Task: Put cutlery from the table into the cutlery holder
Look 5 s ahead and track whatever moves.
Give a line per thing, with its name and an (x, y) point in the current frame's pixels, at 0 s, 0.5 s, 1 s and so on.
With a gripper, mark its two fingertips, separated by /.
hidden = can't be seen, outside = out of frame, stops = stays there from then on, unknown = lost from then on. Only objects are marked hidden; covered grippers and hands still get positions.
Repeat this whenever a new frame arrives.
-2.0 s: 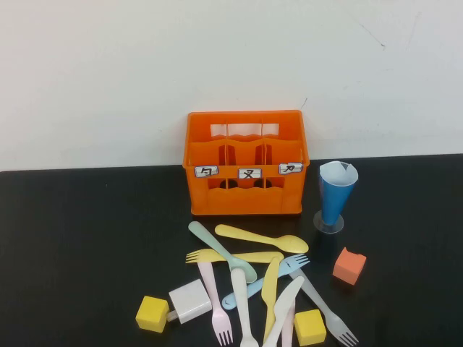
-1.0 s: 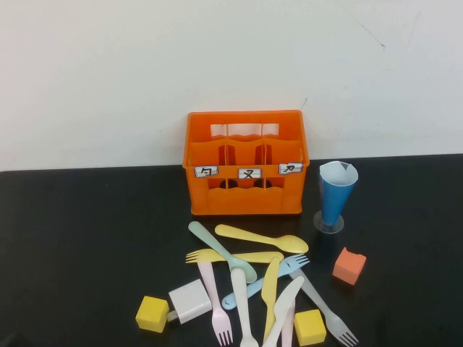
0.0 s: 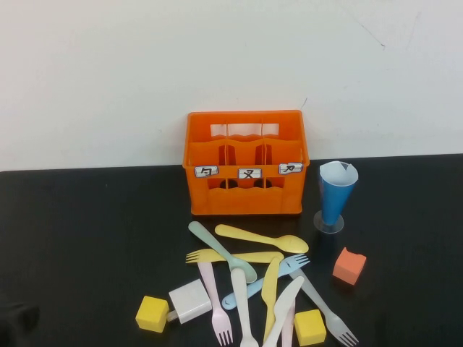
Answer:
white plastic knife: (282, 312) (282, 312) (282, 312) (282, 312) (282, 312) (283, 314) (279, 319) (276, 317) (289, 263) (250, 146) (235, 88)
white plastic fork: (245, 317) (245, 317) (245, 317) (245, 317) (245, 317) (245, 317) (240, 307) (240, 302) stops
robot's left gripper: (43, 314)/(43, 314) (152, 302)/(152, 302) (258, 321)/(281, 339) (280, 335)/outside (280, 330)/(300, 346) (282, 331)/(298, 342) (282, 332)/(291, 339) (283, 327)/(289, 331) (292, 273)/(298, 277) (250, 161)/(257, 163) (237, 102)/(244, 103)

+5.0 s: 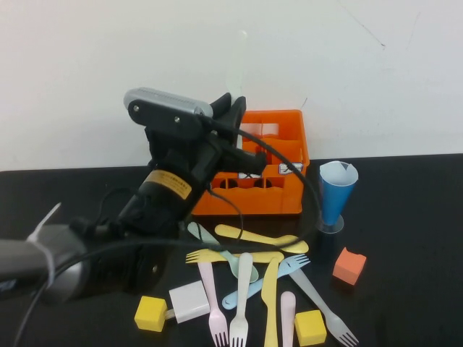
white plastic knife: (235, 88) (262, 96) (289, 104) (296, 118) (285, 138) (281, 147) stops
robot's left gripper: (237, 102)/(244, 103) (293, 92)/(298, 92) (301, 114)/(306, 114) (299, 124)/(308, 126) (293, 88)/(307, 93) (209, 137)/(210, 138) (91, 237)/(91, 237) (11, 278)/(11, 278) outside outside outside

